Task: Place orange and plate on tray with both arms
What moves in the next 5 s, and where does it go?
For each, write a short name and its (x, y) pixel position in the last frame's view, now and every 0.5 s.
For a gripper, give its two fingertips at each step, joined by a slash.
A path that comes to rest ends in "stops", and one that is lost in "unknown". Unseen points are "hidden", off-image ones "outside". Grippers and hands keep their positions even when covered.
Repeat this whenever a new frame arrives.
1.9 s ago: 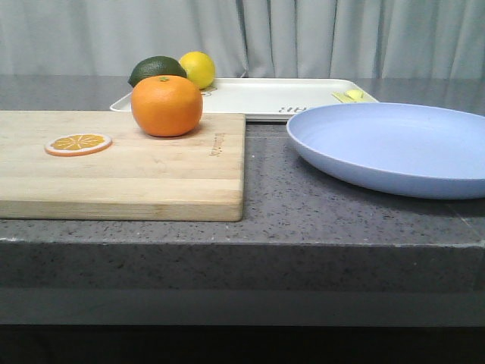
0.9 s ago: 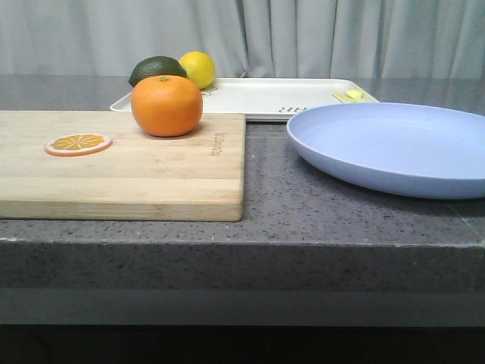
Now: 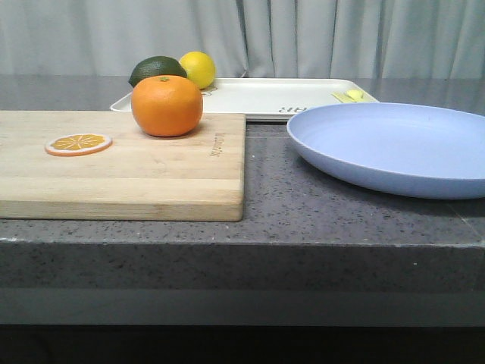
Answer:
whole orange: (167, 105) (167, 105) (167, 105) (167, 105) (167, 105) (167, 105) (168, 105) (264, 52) (392, 100) (398, 121) (398, 121)
left gripper: outside outside outside outside (126, 54)/(197, 66) (136, 105)/(206, 120) (139, 112)/(205, 126) (235, 60)/(310, 72) (361, 108)/(437, 124) (363, 126)/(445, 144) outside

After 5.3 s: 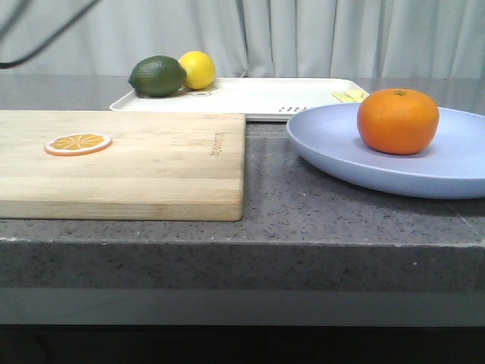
whole orange: (398, 121) (398, 121) (398, 121) (398, 121) (398, 121) (398, 121) (398, 121) (396, 122) (394, 122) (341, 68) (273, 39)
light blue plate: (413, 149) (413, 149) (413, 149) (413, 149) (413, 149) (413, 149) (413, 149) (412, 151) (410, 151) (352, 92) (274, 56)
right gripper: outside outside outside outside outside outside outside outside outside (439, 98)/(448, 111) (343, 65)/(350, 76)

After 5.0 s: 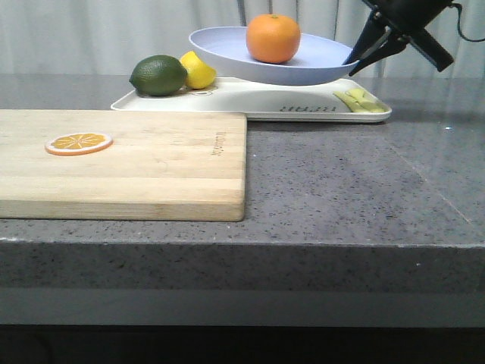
whole orange: (273, 39) (268, 60) (268, 70) (268, 74) stops
light blue plate: (274, 56) (268, 76) (269, 86) (269, 89) stops
right gripper: (343, 65)/(350, 76) (333, 81)/(338, 90) (334, 87)/(339, 97) (350, 43)/(370, 54) (362, 9)/(394, 20) outside outside outside outside outside outside

